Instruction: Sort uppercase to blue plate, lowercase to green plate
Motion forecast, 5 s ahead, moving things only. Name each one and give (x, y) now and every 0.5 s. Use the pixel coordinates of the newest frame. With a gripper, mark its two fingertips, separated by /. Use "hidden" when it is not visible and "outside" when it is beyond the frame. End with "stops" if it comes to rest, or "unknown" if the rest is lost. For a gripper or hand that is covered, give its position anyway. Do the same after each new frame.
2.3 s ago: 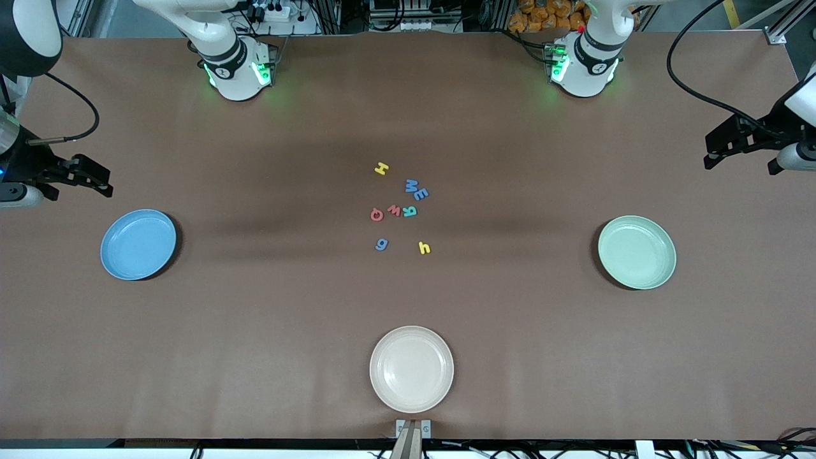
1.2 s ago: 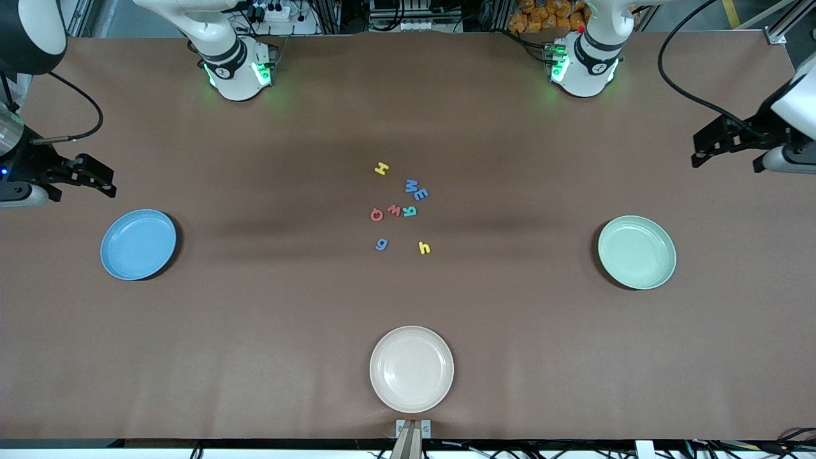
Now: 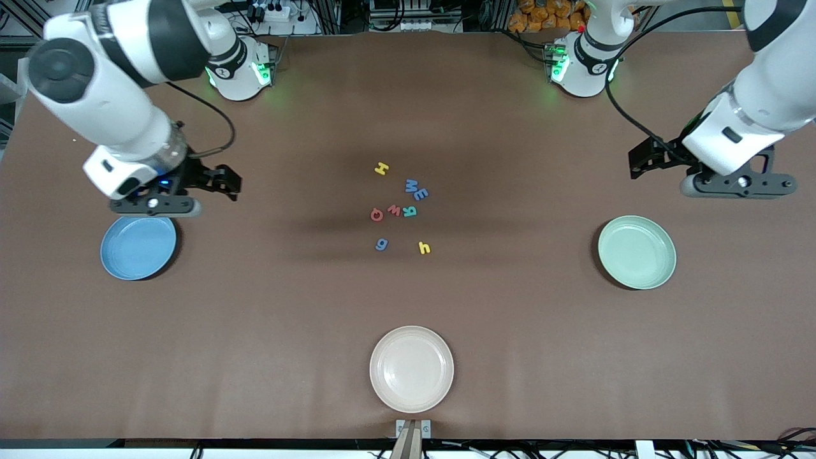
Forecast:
robot's left gripper: (634, 175)/(686, 177) (610, 185)/(660, 187) (584, 199)/(632, 202) (557, 210)/(603, 214) (537, 218)/(581, 220) (530, 226)/(574, 228) (528, 229)/(571, 231) (514, 239)/(556, 241) (498, 247)/(538, 249) (459, 252)/(497, 253) (447, 251)/(484, 253)
robot's right gripper: (186, 197)/(232, 197) (253, 196)/(295, 200) (297, 194)/(334, 200) (327, 189)/(359, 194) (356, 179)/(386, 185) (365, 166)/(395, 172) (366, 166)/(395, 171) (369, 169)/(395, 174) (371, 169)/(394, 174) (373, 168)/(394, 172) (378, 168)/(393, 170)

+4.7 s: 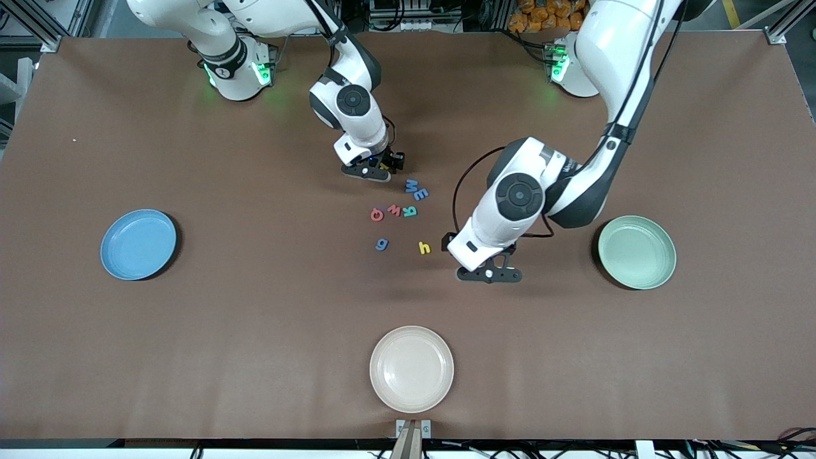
yellow uppercase H: (381, 166) (381, 165) (378, 171) (370, 182) (330, 221) (258, 253) (218, 257) (168, 253) hidden hidden (158, 252)
robot's left gripper: (453, 253)/(491, 254) (443, 249)/(479, 250) (432, 253)/(467, 255) (426, 260)/(460, 258) (415, 264)/(448, 257) (407, 259)/(436, 250) (411, 260)/(436, 252) (410, 257)/(432, 250) (418, 254)/(426, 251) (424, 262)/(433, 259) (453, 276)/(462, 273)
robot's right gripper: (374, 168)/(394, 171) (379, 168)/(391, 169) (378, 168)/(390, 169) (365, 180)/(378, 182) (324, 216)/(337, 216) (252, 251)/(266, 249) (212, 258)/(226, 253) (157, 261)/(170, 253) (146, 256)/(156, 246) (150, 256)/(162, 245) (143, 258)/(160, 241)

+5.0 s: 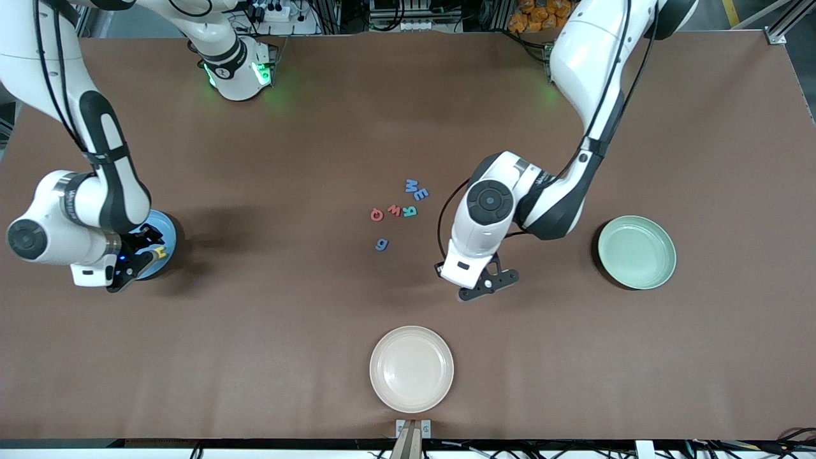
robot's left gripper: (455, 277)/(464, 273) (494, 279)/(505, 276) (553, 278)/(565, 276) (608, 273)/(620, 272) (621, 259)/(632, 259) (631, 242)/(641, 242) (618, 238)/(628, 238) (624, 239)/(633, 239) (629, 250)/(661, 250) (639, 249)/(681, 252) (630, 249)/(674, 252)
robot's right gripper: (143, 257)/(160, 241) (153, 256)/(174, 242) (199, 246)/(226, 238) (283, 224)/(311, 220) (338, 196)/(366, 198) (363, 197)/(389, 201) (360, 212)/(385, 216) (359, 215)/(382, 219) (360, 217)/(383, 221) (364, 217)/(385, 221) (367, 218)/(381, 221)

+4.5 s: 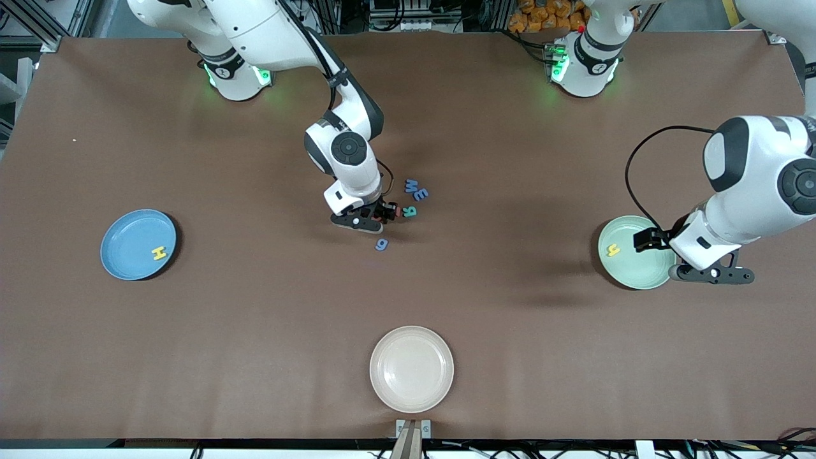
red uppercase Q: (376, 214) hidden hidden hidden hidden hidden hidden hidden hidden (131, 254) (131, 254)
robot's left gripper: (640, 250)/(682, 252) (630, 249)/(674, 252) (616, 241)/(661, 243) (598, 233)/(644, 234) (568, 226)/(612, 224) (508, 200)/(551, 198) (484, 192)/(526, 193) (457, 189)/(498, 194) (427, 179)/(467, 182) (412, 191)/(446, 177) (393, 204)/(419, 181)
robot's right gripper: (363, 217)/(385, 221) (366, 218)/(382, 221) (369, 218)/(381, 220) (348, 235)/(360, 236) (304, 260)/(316, 259) (237, 277)/(251, 274) (170, 277)/(184, 272) (127, 261)/(141, 255) (123, 256)/(135, 249) (121, 263)/(139, 252) (124, 266)/(147, 251)

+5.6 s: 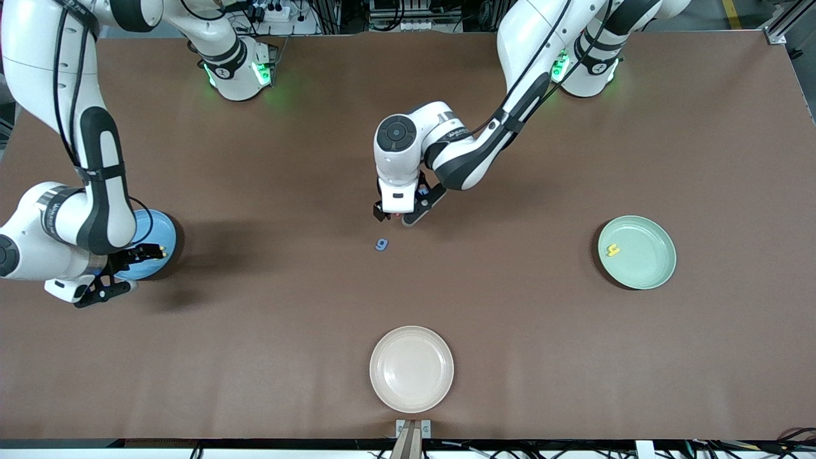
red lowercase w: hidden hidden hidden hidden hidden hidden (395, 213) (395, 214) (398, 218) (412, 231) hidden
robot's left gripper: (387, 217)/(411, 194) (379, 227)/(400, 204) (379, 229)/(397, 205) (386, 226)/(402, 200) (385, 226)/(399, 202) (382, 223)/(395, 200) (383, 220)/(394, 202) (386, 217)/(391, 209) (385, 222)/(390, 215) (413, 236)/(421, 229) (511, 256)/(522, 250)
robot's right gripper: (129, 265)/(160, 255) (137, 270)/(170, 259) (142, 274)/(176, 262) (180, 274)/(213, 263) (223, 267)/(256, 260) (230, 266)/(263, 258) (232, 265)/(265, 257) (236, 263)/(269, 255) (248, 256)/(279, 249) (278, 247)/(310, 243) (330, 229)/(362, 231)

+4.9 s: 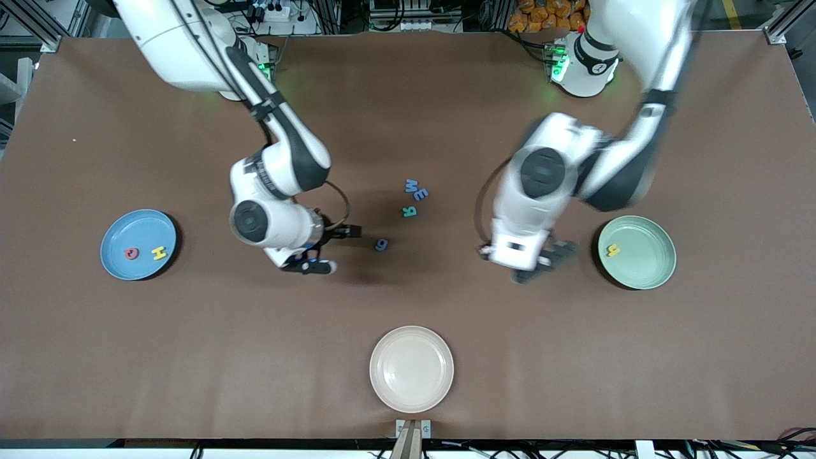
robot's left gripper: (498, 255)/(508, 249) (590, 262)/(603, 259) (634, 251)/(647, 249) (639, 246)/(650, 245) (634, 246)/(645, 244) (637, 255)/(668, 256) (646, 255)/(686, 257) (640, 252)/(684, 257) (614, 241)/(662, 244) (618, 231)/(667, 231) (595, 220)/(645, 217)
robot's right gripper: (324, 232)/(356, 233) (364, 211)/(396, 216) (387, 198)/(417, 209) (393, 207)/(421, 217) (396, 211)/(416, 218) (399, 213)/(412, 217) (400, 214)/(413, 218) (374, 232)/(388, 236) (339, 255)/(354, 256) (286, 279)/(301, 278) (226, 292)/(242, 287)

